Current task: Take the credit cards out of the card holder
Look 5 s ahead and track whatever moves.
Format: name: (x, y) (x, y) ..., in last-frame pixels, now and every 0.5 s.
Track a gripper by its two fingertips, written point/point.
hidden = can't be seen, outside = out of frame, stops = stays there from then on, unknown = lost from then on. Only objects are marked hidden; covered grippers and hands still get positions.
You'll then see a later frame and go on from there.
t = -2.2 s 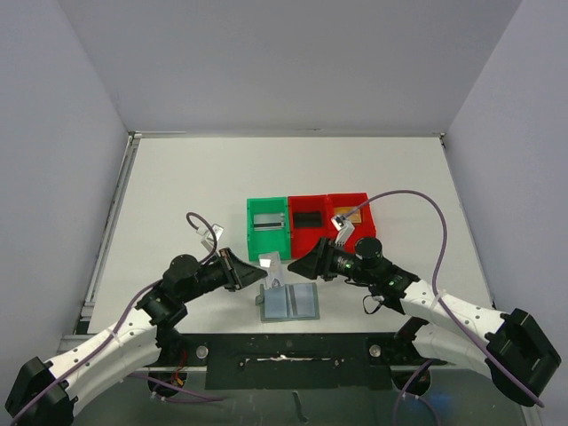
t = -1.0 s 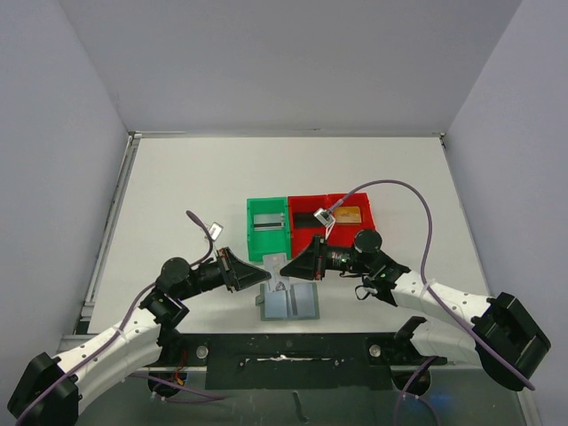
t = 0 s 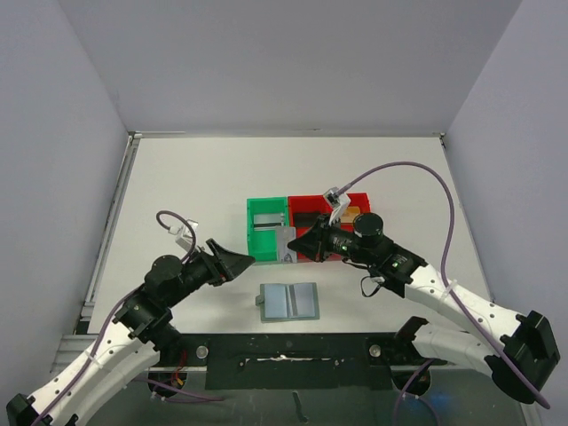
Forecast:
silver credit card: (286, 244) (273, 228) hidden (268, 222) hidden hidden hidden (271, 222) stops
robot's left gripper: (243, 261)/(253, 258) (224, 273)/(240, 265) (221, 276)/(237, 267) (218, 274)/(235, 265) (208, 268)/(225, 259) (204, 270)/(222, 260) (206, 270)/(223, 261) (214, 271)/(231, 262) (218, 277)/(235, 267) (210, 278)/(225, 267) (209, 279)/(224, 268)
robot's right gripper: (289, 244)/(289, 244) (280, 221)/(280, 221) (268, 218)/(268, 218) (270, 211)/(270, 211) (271, 213)/(271, 213) (271, 216)/(271, 212) (271, 219)/(271, 211) (267, 206)/(270, 198) (267, 197)/(269, 196) (267, 232)/(268, 231) (269, 232)/(270, 232)

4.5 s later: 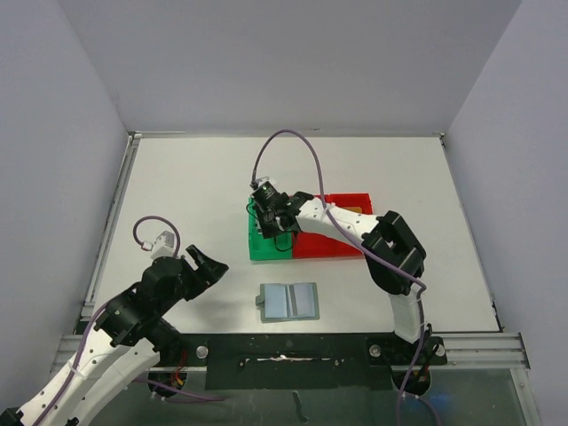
robot's left gripper: (211, 278)/(226, 267) (209, 280)/(225, 268) (208, 279)/(224, 267) (208, 278)/(224, 267) (208, 278)/(224, 267) (209, 279)/(225, 268) (220, 280)/(236, 270) (239, 292)/(255, 285) (247, 303)/(264, 299) (248, 305)/(265, 301) (252, 305)/(266, 302)
robot's right gripper: (266, 233)/(267, 233) (268, 230)/(269, 230) (269, 231)/(270, 231) (269, 230)/(271, 230) (268, 225)/(270, 225) (260, 221)/(267, 221) (276, 223)/(293, 222) (294, 278)/(306, 280) (296, 287)/(305, 289) (301, 294)/(310, 296) (303, 296)/(307, 297)

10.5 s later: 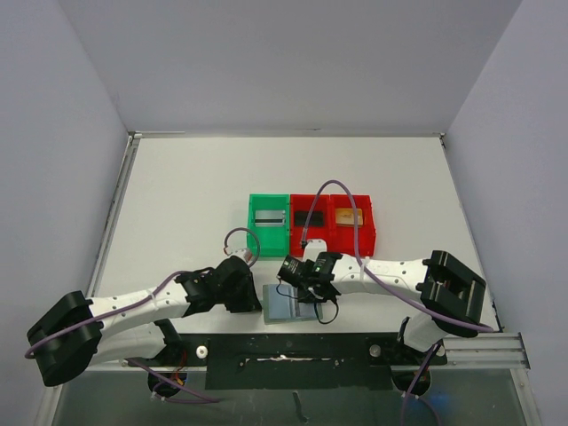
robot's right gripper: (307, 298)/(312, 298) (305, 298)/(313, 297) (307, 298)/(309, 298) (304, 296)/(304, 296) (291, 291)/(294, 291) (310, 296)/(319, 296) (310, 297)/(311, 297) (301, 291)/(301, 291) (279, 288)/(281, 288) (309, 291)/(317, 292) (309, 297)/(316, 297)

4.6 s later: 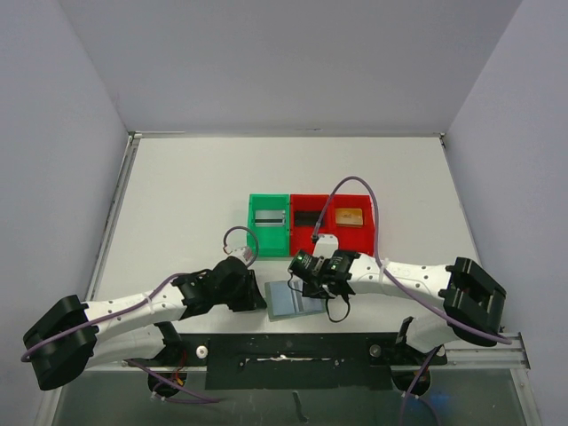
robot's left gripper: (263, 306)/(266, 305) (263, 305)/(264, 305) (262, 307)/(263, 307) (263, 306)/(264, 306) (263, 305)/(263, 305) (262, 304)/(262, 304) (256, 304)/(262, 303) (257, 290)/(269, 287) (275, 288)/(286, 284) (270, 299)/(276, 297) (270, 299)/(274, 298)
robot's right gripper: (310, 292)/(318, 293) (309, 297)/(315, 297) (304, 292)/(304, 292) (292, 289)/(292, 289) (269, 295)/(274, 294) (281, 274)/(288, 275) (265, 292)/(267, 292) (288, 272)/(297, 273) (295, 279)/(303, 280) (291, 285)/(297, 286) (291, 289)/(294, 289)

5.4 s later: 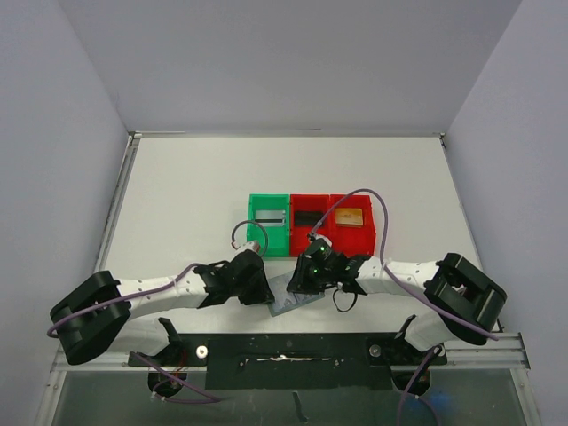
robot's left gripper: (270, 299)/(273, 298) (271, 299)/(272, 299) (270, 299)/(272, 299) (270, 299)/(271, 299) (271, 299)/(271, 299) (271, 298)/(272, 298) (266, 296)/(271, 296) (281, 291)/(286, 291) (282, 296)/(283, 295) stops
robot's right gripper: (289, 290)/(292, 290) (286, 291)/(288, 292) (291, 289)/(295, 290) (289, 293)/(289, 293) (293, 292)/(293, 292) (299, 296)/(299, 296) (304, 293)/(304, 293) (303, 295)/(303, 295) (299, 293)/(302, 295) (293, 293)/(295, 294) (294, 292)/(294, 292)

